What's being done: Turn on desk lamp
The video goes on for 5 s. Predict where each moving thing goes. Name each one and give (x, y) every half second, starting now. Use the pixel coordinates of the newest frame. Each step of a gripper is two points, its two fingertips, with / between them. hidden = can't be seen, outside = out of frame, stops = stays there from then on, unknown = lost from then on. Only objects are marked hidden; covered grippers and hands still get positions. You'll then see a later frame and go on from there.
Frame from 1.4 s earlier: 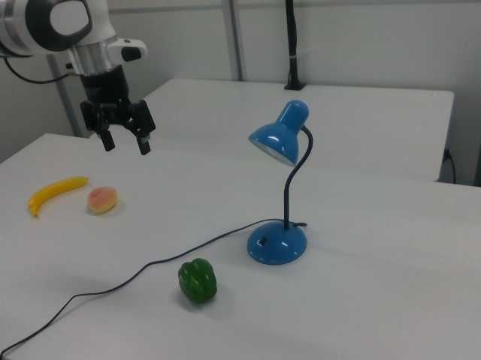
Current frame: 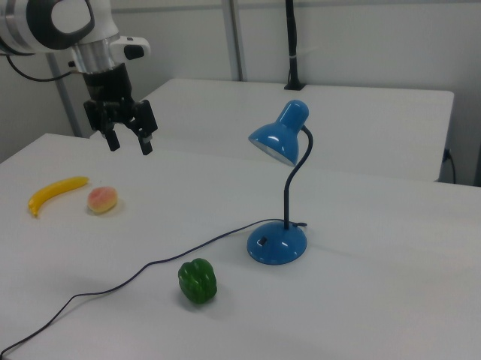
gripper: (154, 154)/(125, 152) (141, 159)/(137, 159) (146, 172)/(146, 172) (170, 210)/(170, 210) (210, 243)/(210, 243) (244, 256)/(244, 256) (259, 247)/(259, 247) (269, 238)/(269, 238) (271, 239)/(271, 238) stops

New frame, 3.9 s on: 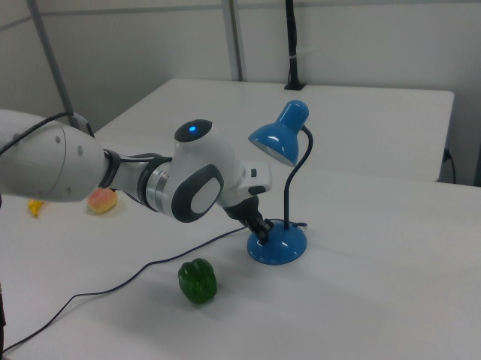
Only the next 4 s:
gripper: (271, 239)/(271, 239) (273, 237)/(273, 237) (273, 237)/(273, 237) (265, 237)/(264, 237) (213, 220)/(212, 220) (149, 184)/(149, 184) (135, 168)/(133, 167) (146, 165)/(123, 164) (150, 156)/(116, 154)

